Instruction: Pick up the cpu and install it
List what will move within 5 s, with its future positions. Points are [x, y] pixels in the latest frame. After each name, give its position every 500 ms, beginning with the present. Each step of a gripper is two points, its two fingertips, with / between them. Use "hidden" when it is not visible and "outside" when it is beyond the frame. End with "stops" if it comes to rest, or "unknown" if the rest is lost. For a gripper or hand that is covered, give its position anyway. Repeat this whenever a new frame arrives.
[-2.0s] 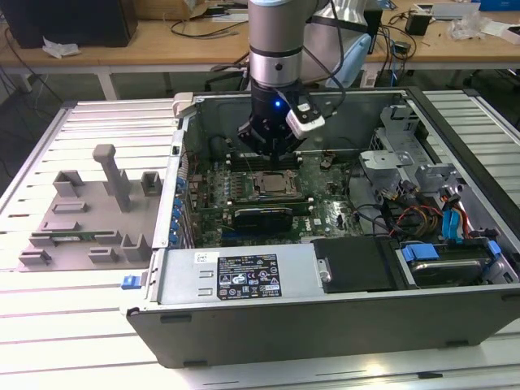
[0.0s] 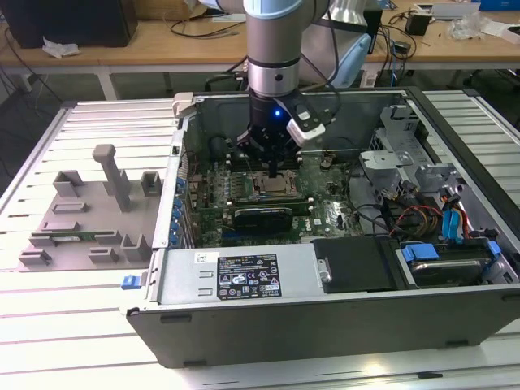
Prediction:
gripper: [273, 176]/[273, 176] [269, 179]/[268, 179] [265, 182]/[265, 182] stops

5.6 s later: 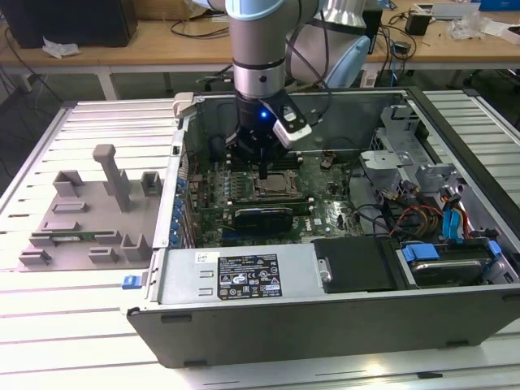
gripper: [264, 178]/[263, 178] [264, 175]/[264, 175] [266, 175]/[266, 175] [269, 176]/[269, 176] [276, 177]/[276, 177] [277, 177]/[276, 177] [277, 177]/[276, 177] [277, 177]/[276, 177] [277, 177]/[276, 177] [275, 177]/[274, 177] [269, 176]/[269, 176]

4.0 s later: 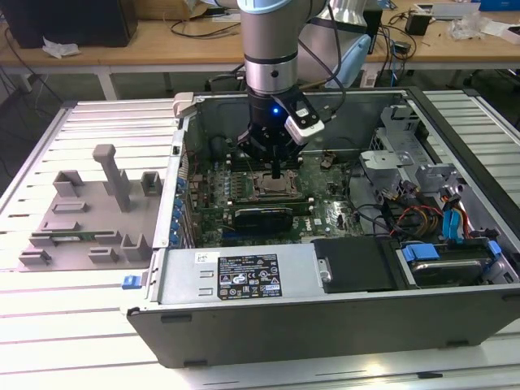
gripper: [277, 177]/[276, 177] [275, 177]/[274, 177] [269, 176]/[269, 176] [266, 175]/[266, 175] [263, 175]/[263, 175] [260, 175]/[260, 175] [256, 175]/[255, 175] [251, 174]/[251, 174] [247, 174]/[246, 174] [242, 173]/[242, 173] [240, 173]/[239, 173]

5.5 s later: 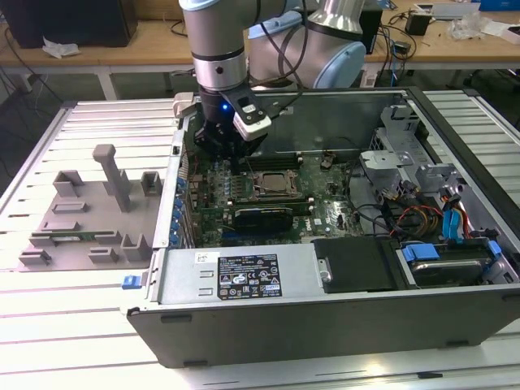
metal CPU socket lever: [249, 164] [249, 164] [249, 164] [249, 164] [249, 164] [249, 164] [249, 164] [250, 163] [255, 163] [268, 165] [268, 165]
gripper: [237, 173]/[237, 173] [237, 170]/[237, 170] [237, 163]/[237, 163] [237, 161]/[236, 161] [237, 157]/[236, 157] [237, 151]/[236, 151] [236, 149]/[236, 149] [242, 149]/[242, 149] [251, 150]/[250, 150] [258, 150]/[257, 150] [258, 150]/[258, 150]

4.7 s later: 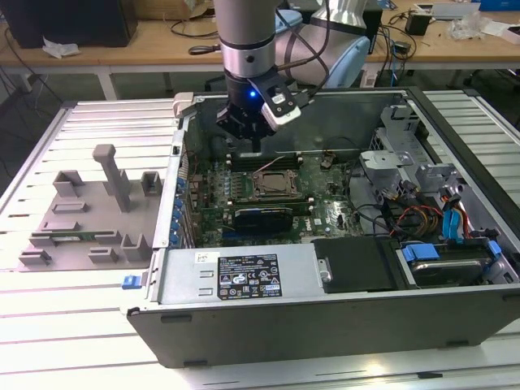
gripper: [258, 150]/[258, 150] [260, 151]/[259, 151] [263, 152]/[262, 152] [263, 155]/[263, 155] [263, 156]/[263, 156] [265, 157]/[265, 157] [267, 159]/[267, 159] [270, 160]/[270, 160] [273, 161]/[272, 161] stops

